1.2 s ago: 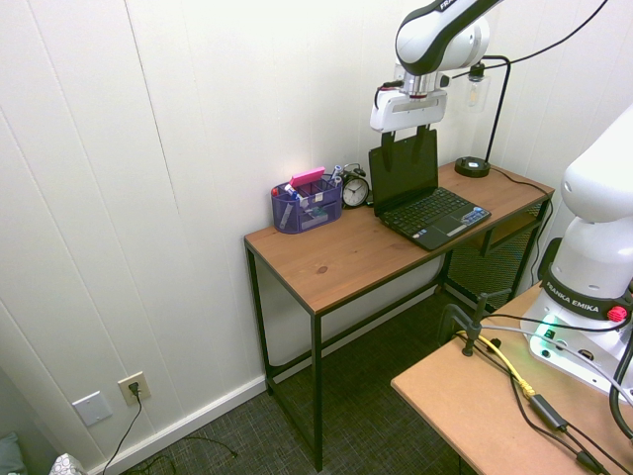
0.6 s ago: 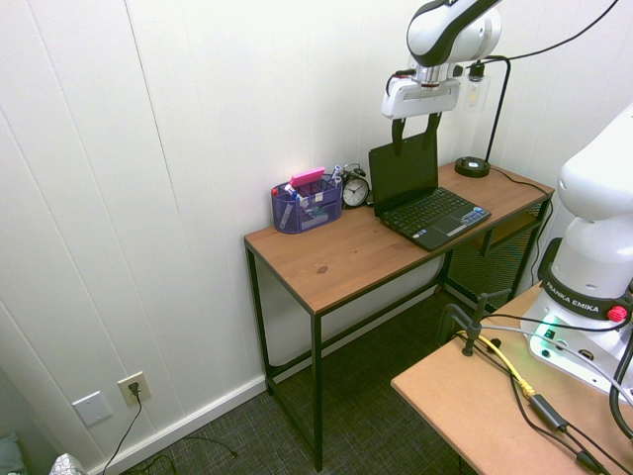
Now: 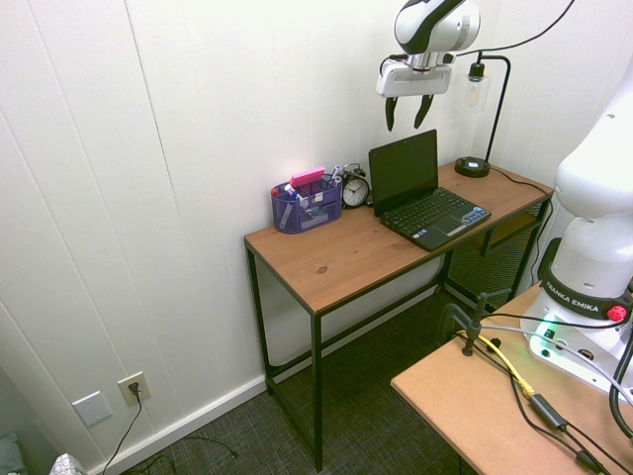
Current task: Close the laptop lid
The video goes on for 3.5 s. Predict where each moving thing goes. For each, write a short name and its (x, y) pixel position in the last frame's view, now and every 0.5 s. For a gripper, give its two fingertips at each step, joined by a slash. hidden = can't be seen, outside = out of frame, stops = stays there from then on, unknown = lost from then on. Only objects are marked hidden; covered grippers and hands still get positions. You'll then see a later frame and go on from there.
black laptop: (421, 194) (421, 194) (421, 194) (422, 194) (422, 194) (426, 196) (433, 204) (435, 212)
robot gripper: (390, 131)/(415, 129) (376, 130)/(401, 129) (375, 146)/(398, 144) (382, 151)/(396, 150) (390, 154)/(395, 154) (399, 163)/(402, 163) (416, 182)/(419, 182) (421, 200)/(424, 200)

